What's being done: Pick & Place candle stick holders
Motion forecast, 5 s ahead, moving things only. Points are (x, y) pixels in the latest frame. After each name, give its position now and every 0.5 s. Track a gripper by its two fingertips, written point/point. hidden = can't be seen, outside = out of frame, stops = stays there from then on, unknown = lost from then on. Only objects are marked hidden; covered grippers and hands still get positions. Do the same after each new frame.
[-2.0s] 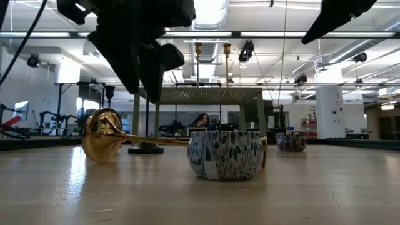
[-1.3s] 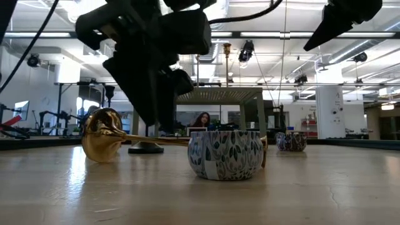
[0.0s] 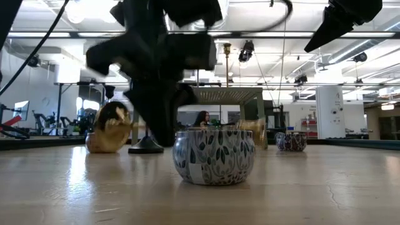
gold candlestick holder: (174, 128) (161, 24) (166, 18) (168, 39) (171, 54) (173, 61) (172, 65) (171, 69) stops
robot's left gripper: (162, 139)/(161, 139) (202, 15)/(202, 14) (178, 8)/(178, 8) (177, 42)/(177, 41) (176, 55)/(177, 55) (180, 66)/(180, 66) (175, 72)/(175, 72) (175, 78)/(176, 78) (175, 79)/(175, 79) stops
robot's right gripper: (306, 52)/(306, 52) (305, 52)/(305, 51) (300, 46)/(300, 46) (296, 34)/(297, 34) stops

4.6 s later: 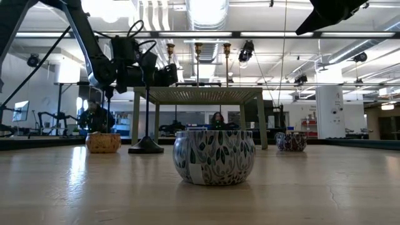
robot's left gripper: (174, 82)/(176, 81) (174, 81)/(177, 80) (172, 83)/(178, 80) (167, 73)/(173, 70) (146, 66)/(152, 64) (123, 75)/(128, 70) (108, 81)/(111, 74) (105, 89)/(104, 80) (111, 90)/(106, 81) (126, 95)/(121, 88) (141, 103)/(136, 97)

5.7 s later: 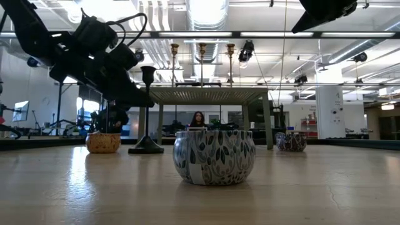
black candlestick holder: (147, 112) (140, 111) (140, 84) (167, 52) (195, 26) (214, 20) (220, 14) (220, 16) (229, 18) (235, 23) (228, 34)
robot's left gripper: (152, 102)/(149, 98) (143, 100)/(143, 99) (138, 72)/(137, 71) (163, 29)/(162, 28) (196, 11)/(196, 10) outside outside outside (214, 3)/outside (178, 10)/(178, 6) outside
robot's right gripper: (293, 32)/(293, 32) (293, 34)/(293, 34) (293, 35)/(293, 35) (273, 20)/(273, 20) outside (232, 1)/(236, 8) (216, 5)/(220, 10) (211, 12)/(212, 13) (217, 14)/(217, 14) (231, 14)/(231, 14) (224, 30)/(224, 30)

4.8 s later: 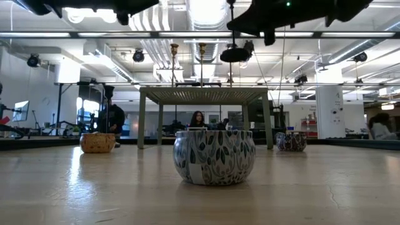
black candlestick holder: (233, 29) (223, 40) (216, 59) (216, 66) stops
robot's left gripper: outside outside outside outside (155, 0)/outside (155, 0)/outside (155, 2)/outside (144, 27)/(146, 24) (119, 70)/(123, 69) (102, 80)/(105, 79) (87, 98)/(92, 98)
robot's right gripper: (227, 27)/(227, 27) (219, 40)/(219, 41) (212, 59)/(212, 60) (213, 67)/(213, 67) (214, 71)/(214, 71) (214, 73)/(215, 74) (215, 70)/(219, 73) (235, 63)/(240, 68) (260, 54)/(263, 60) (260, 59)/(263, 65) (255, 65)/(259, 70)

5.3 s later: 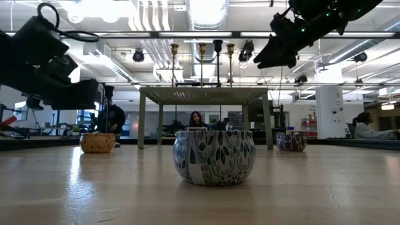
black candlestick holder: (109, 118) (109, 118) (109, 118) (109, 117) (111, 108) (122, 77) (146, 48) (173, 51) (176, 58) (180, 66) (182, 67)
robot's left gripper: (88, 105)/(95, 104) (101, 104)/(107, 104) (107, 106)/(113, 106) (113, 109)/(113, 109) (122, 102)/(123, 102) (128, 71)/(129, 71) (152, 42)/(152, 41) (178, 45)/(178, 44) (185, 52)/(186, 52) (186, 64)/(186, 63) (188, 65)/(188, 65)

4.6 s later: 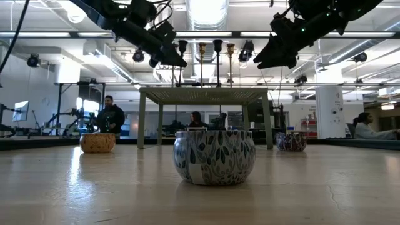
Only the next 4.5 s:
robot's left gripper: (186, 65)/(187, 65) (188, 65)/(188, 65) (188, 65)/(189, 64) (187, 65)/(189, 64) (182, 62)/(184, 60) (181, 64)/(183, 61) (159, 65)/(163, 59) (125, 43)/(128, 32) (114, 46)/(116, 29) (111, 63)/(111, 44)
robot's right gripper: (254, 62)/(257, 67) (254, 62)/(257, 67) (254, 62)/(257, 67) (254, 62)/(257, 67) (254, 62)/(257, 67) (253, 61)/(257, 67) (255, 63)/(258, 68) (275, 47)/(277, 54) (287, 18)/(286, 30) (306, 39)/(305, 48)

